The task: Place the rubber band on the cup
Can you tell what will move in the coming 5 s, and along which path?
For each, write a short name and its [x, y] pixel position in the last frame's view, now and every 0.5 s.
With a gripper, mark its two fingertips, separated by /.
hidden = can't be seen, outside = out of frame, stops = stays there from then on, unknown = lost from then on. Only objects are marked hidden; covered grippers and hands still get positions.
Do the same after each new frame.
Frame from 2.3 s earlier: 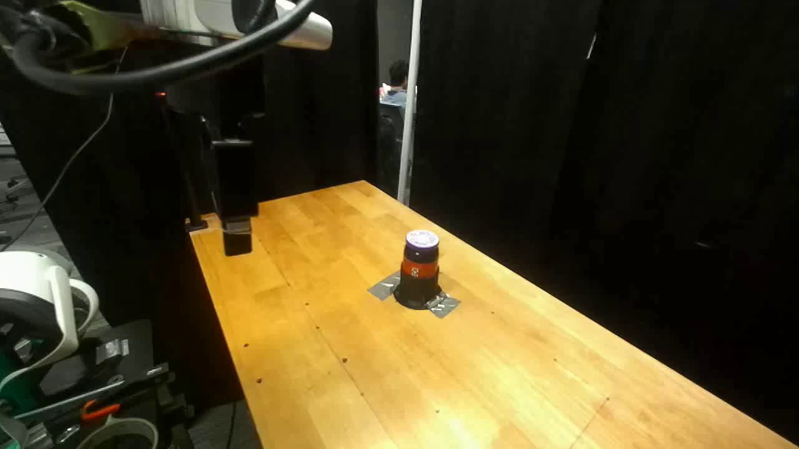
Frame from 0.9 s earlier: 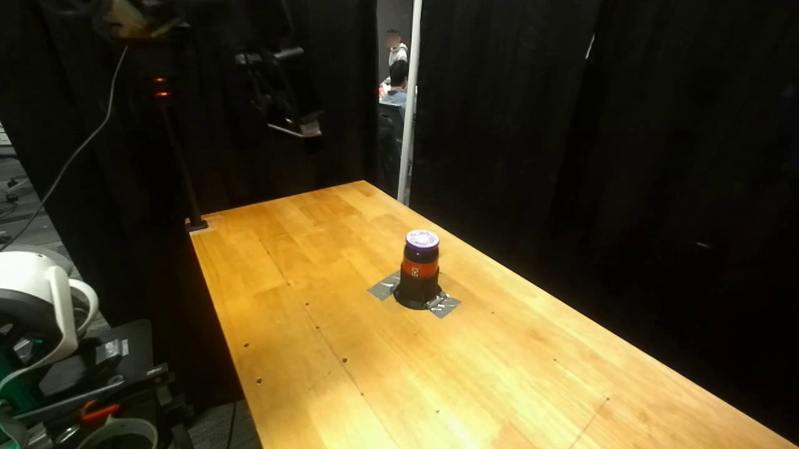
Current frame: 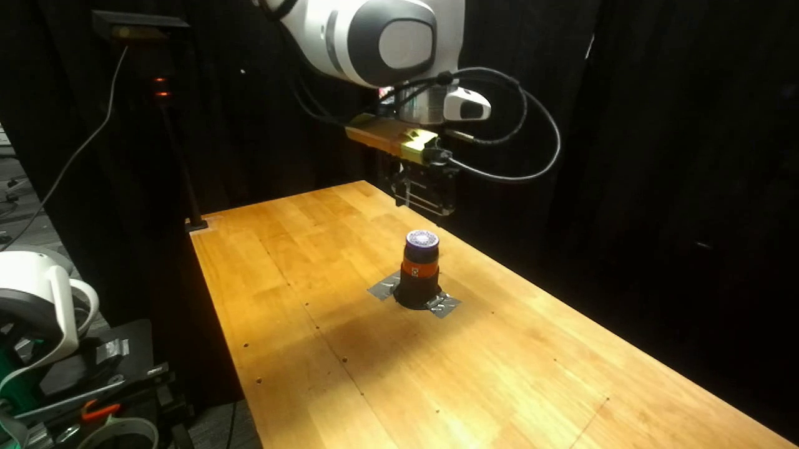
rubber band: [422, 202] [445, 222] [453, 216] [445, 222] [438, 231] [435, 229] [432, 228] [425, 231] [426, 236] [422, 238] [410, 237]
gripper: [440, 223]/[401, 205] [464, 241]/[427, 223] [467, 237]/[433, 218] [460, 242]/[426, 223] [452, 253]/[419, 233] [449, 256]/[416, 237] [449, 251]/[416, 233] [439, 251]/[406, 233] [440, 255]/[407, 238] [435, 260]/[403, 242] [417, 258]/[387, 240]

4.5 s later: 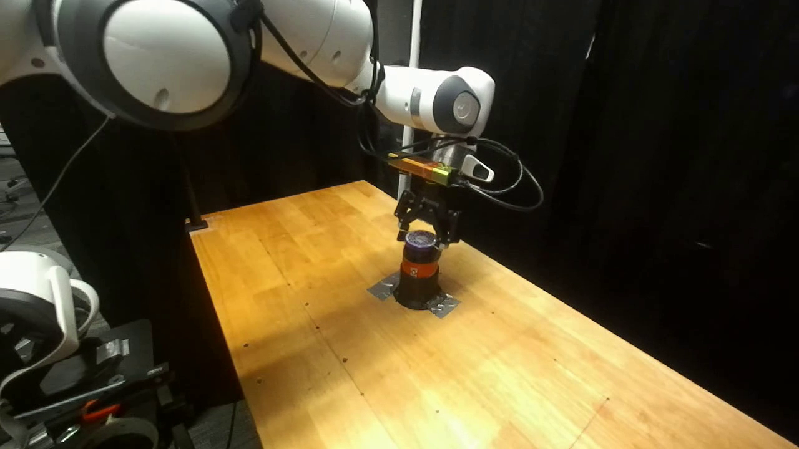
rubber band: [422, 238] [409, 237] [410, 244] [412, 251] [414, 257] [416, 257] stops
gripper: [434, 260]/[402, 242] [416, 258]/[387, 241] [414, 268]/[392, 253] [396, 274]/[390, 269] [388, 276]/[381, 271] [414, 260]/[406, 256] [390, 270]/[383, 265] [388, 269]/[382, 266] [405, 247]/[399, 244] stops

